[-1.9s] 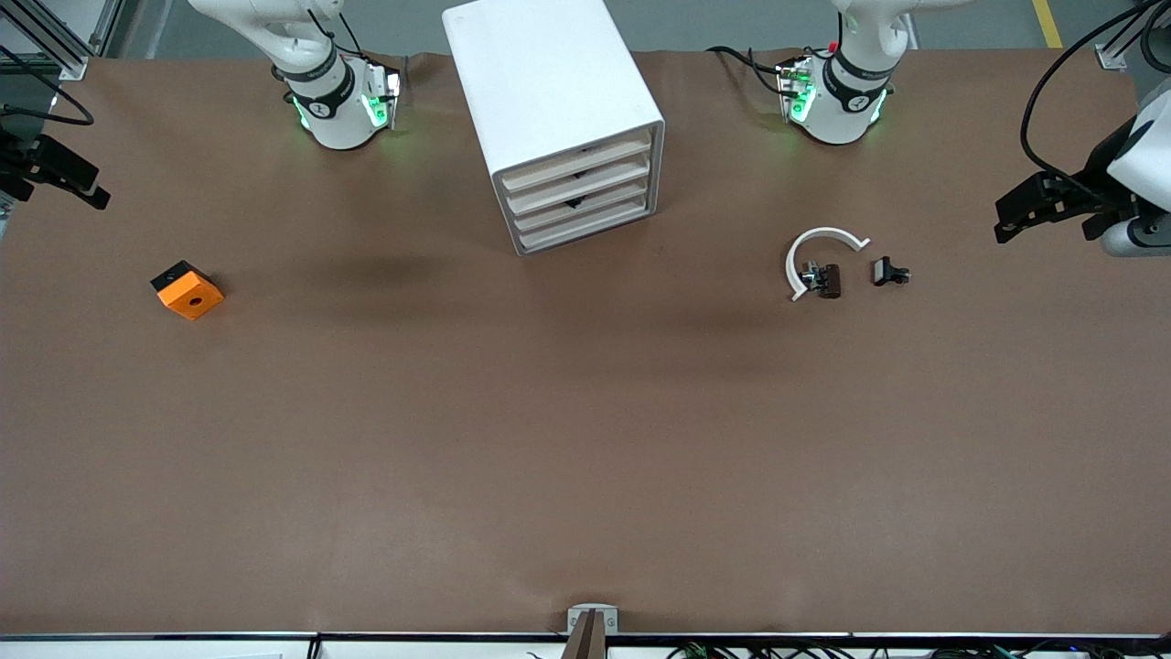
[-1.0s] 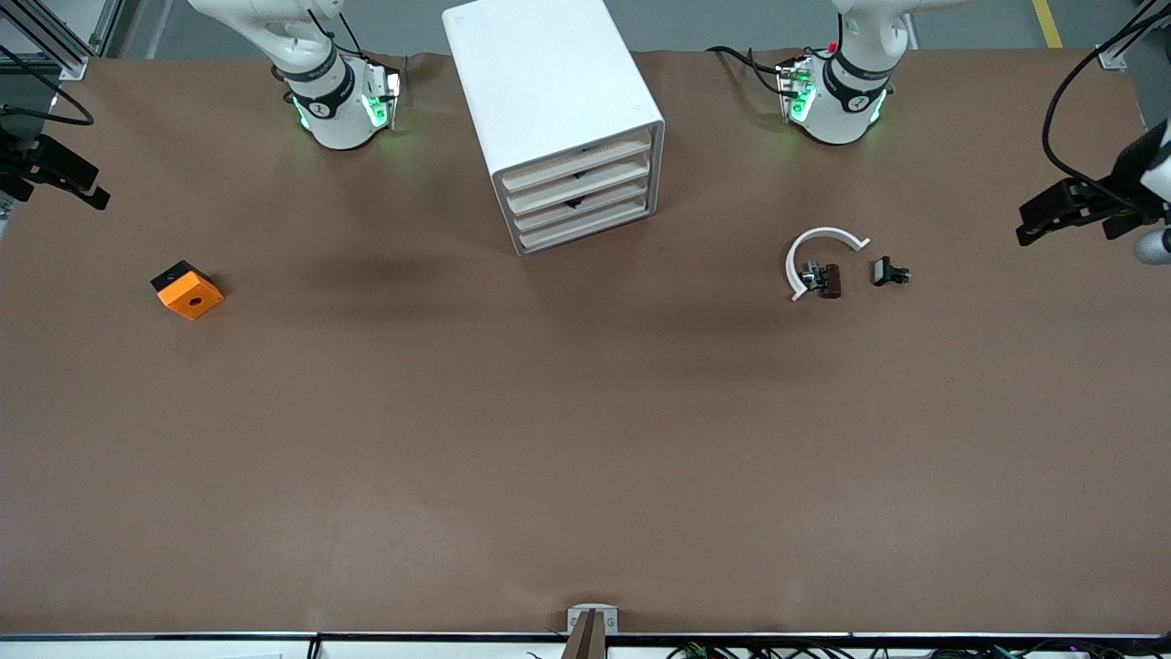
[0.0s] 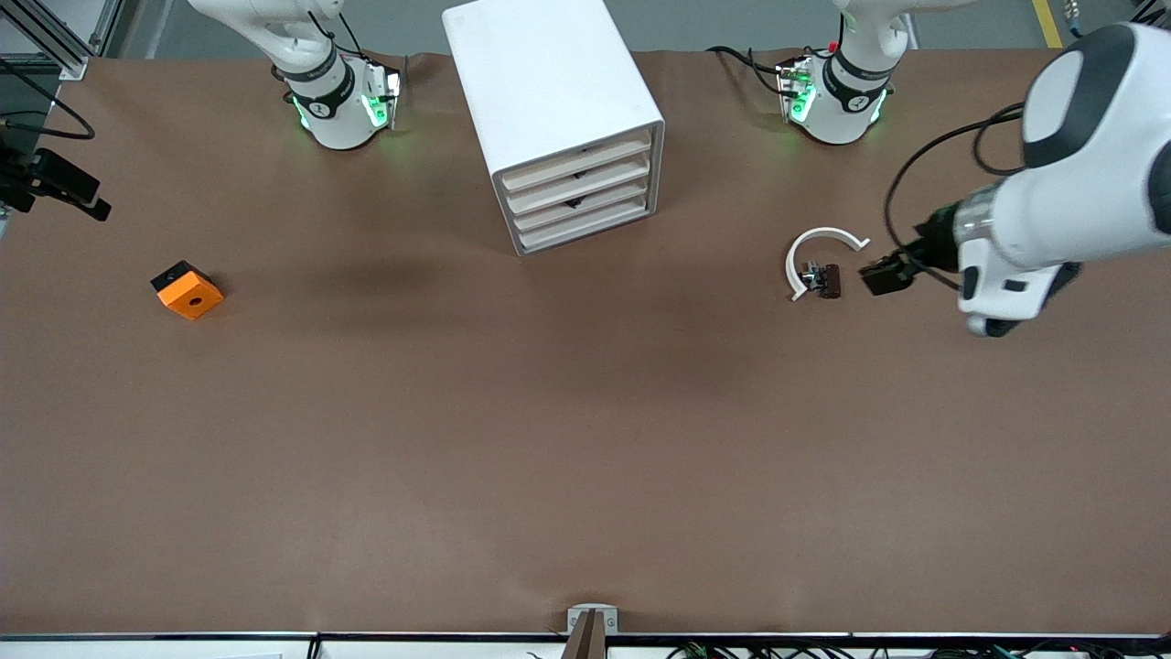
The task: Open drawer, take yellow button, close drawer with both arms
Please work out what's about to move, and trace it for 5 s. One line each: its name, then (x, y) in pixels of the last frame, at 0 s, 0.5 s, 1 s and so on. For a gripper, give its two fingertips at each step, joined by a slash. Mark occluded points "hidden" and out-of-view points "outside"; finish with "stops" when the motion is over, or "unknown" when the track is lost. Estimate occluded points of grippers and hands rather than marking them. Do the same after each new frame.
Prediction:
white drawer: (556, 99) (556, 99) (556, 99) (556, 99) (556, 99) (556, 99) (556, 99) (563, 119) (575, 154) (588, 187) (591, 198)
yellow button with black body: hidden hidden hidden hidden hidden hidden hidden hidden (608, 168) (628, 201) (631, 213)
robot's left gripper: (866, 275)/(916, 234) (772, 271)/(797, 212) (714, 261)/(724, 200) (655, 238)/(657, 187) (623, 212)/(622, 169) (619, 191)/(617, 157) (607, 169)/(606, 146) (607, 162)/(606, 156) (624, 202)/(623, 196) (651, 243)/(650, 237) (669, 271)/(665, 245)
robot's right gripper: (34, 207)/(105, 215) (86, 256)/(153, 258) (95, 278)/(159, 281) (90, 282)/(154, 285) (91, 281)/(155, 284) (91, 281)/(155, 284) (92, 281)/(155, 284) (92, 281)/(155, 284) (93, 280)/(156, 285) (184, 277)/(239, 294) (329, 242)/(381, 272)

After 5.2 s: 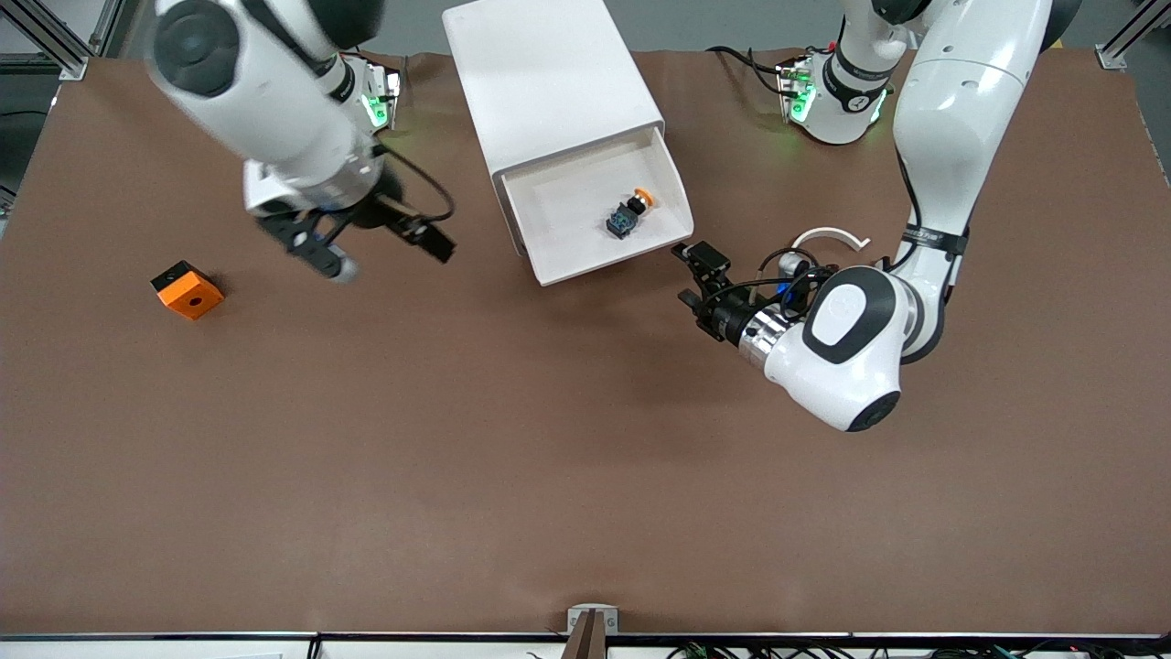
white drawer: (591, 200) (591, 200) (591, 200) (591, 200) (591, 200) (591, 200) (591, 200) (591, 200) (591, 199) (589, 195) (578, 170)
yellow button with black body: (629, 214) (629, 214) (629, 214) (629, 214) (629, 214) (629, 214) (629, 214) (621, 219) (554, 251) (374, 322) (256, 378)
robot's left gripper: (680, 288)/(674, 249) (755, 337)/(751, 283) (795, 345)/(820, 289) (796, 347)/(840, 306) (781, 331)/(830, 302) (748, 326)/(800, 307) (730, 316)/(784, 301) (718, 307)/(772, 293) (691, 294)/(742, 276) (658, 278)/(706, 258) (616, 241)/(663, 221)
robot's right gripper: (394, 223)/(444, 255) (522, 177)/(570, 209) (570, 183)/(614, 218) (593, 200)/(635, 234) (601, 203)/(643, 236) (610, 212)/(635, 232) (614, 216)/(632, 231) (619, 216)/(638, 230) (520, 254)/(544, 267) (329, 335)/(355, 344) (240, 401)/(262, 406)

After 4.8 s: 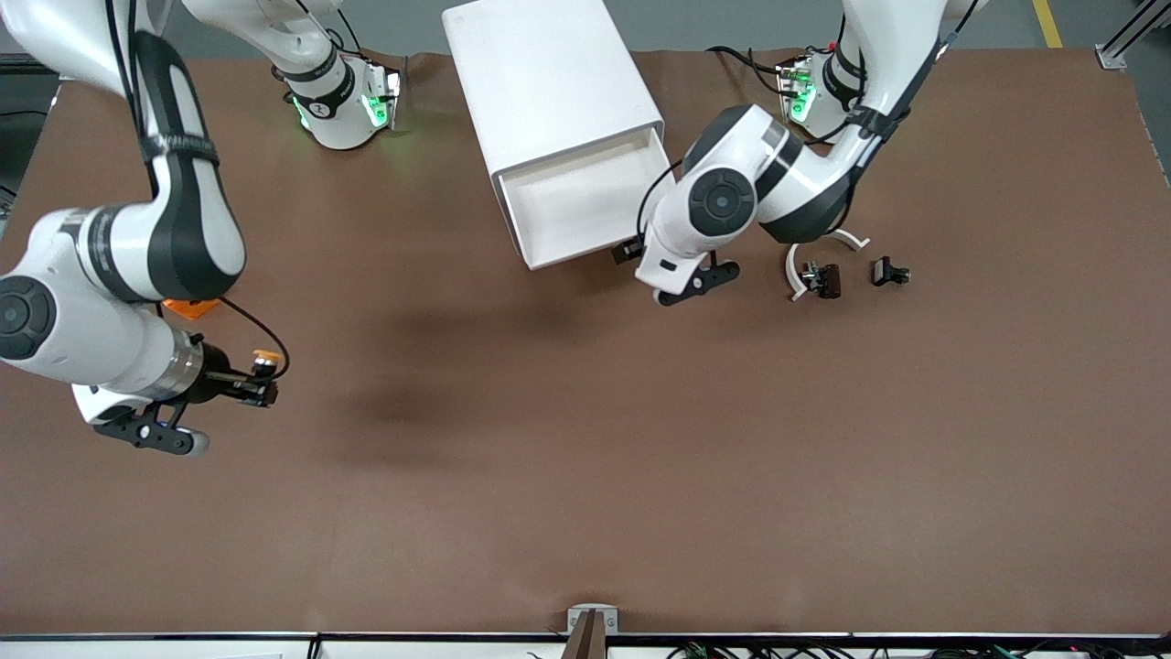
white drawer: (582, 183) (569, 141) (558, 104) stops
yellow button with black body: (262, 375) (243, 386) (241, 392) (252, 392) stops
robot's left gripper: (628, 253)/(676, 233) (589, 215)/(635, 193) (568, 188)/(613, 165) (561, 194)/(604, 170) (621, 282)/(660, 247) (731, 352)/(764, 305) (823, 391)/(858, 341) (914, 356)/(968, 316) (1000, 302)/(1076, 277) (989, 260)/(1066, 241) (990, 238)/(1067, 226)
robot's right gripper: (249, 389)/(273, 395) (224, 402)/(245, 405) (232, 402)/(252, 405) (237, 401)/(261, 405) (219, 403)/(265, 409) (156, 380)/(213, 381) (94, 359)/(160, 360) (56, 358)/(126, 361) (20, 289)/(95, 294) outside/(72, 237) (20, 210)/(95, 215)

